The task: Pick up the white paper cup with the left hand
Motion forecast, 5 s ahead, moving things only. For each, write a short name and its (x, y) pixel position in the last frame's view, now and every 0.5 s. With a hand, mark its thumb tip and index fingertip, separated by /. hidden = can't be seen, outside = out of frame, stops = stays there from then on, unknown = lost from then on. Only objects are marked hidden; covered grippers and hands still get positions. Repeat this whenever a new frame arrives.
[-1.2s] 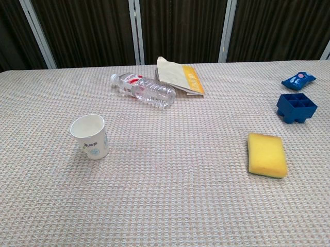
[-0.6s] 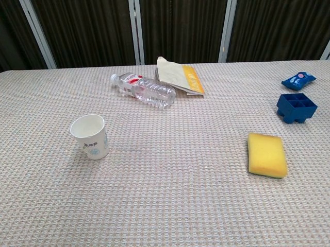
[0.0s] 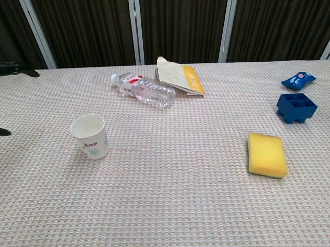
white paper cup: (91, 137) (91, 137) (91, 137) (96, 136) (94, 146) (72, 145) (68, 146) (66, 147) (69, 145) (82, 138) (94, 135)
left robot hand: (10, 133)/(39, 76) (67, 139)/(90, 100) (83, 147)/(99, 116) (90, 143)/(99, 116) (86, 156)/(92, 126) (66, 158)/(81, 131) (72, 155)/(91, 127) (76, 161)/(91, 137) (79, 158)/(90, 136) (94, 146)/(99, 123) (106, 137)/(106, 114)

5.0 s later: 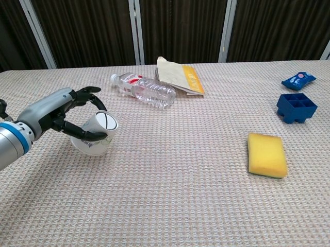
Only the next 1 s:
white paper cup: (94, 134) (91, 145) (88, 145)
left robot hand: (107, 135)/(106, 113) (91, 148)/(88, 116) (61, 140)/(56, 97)

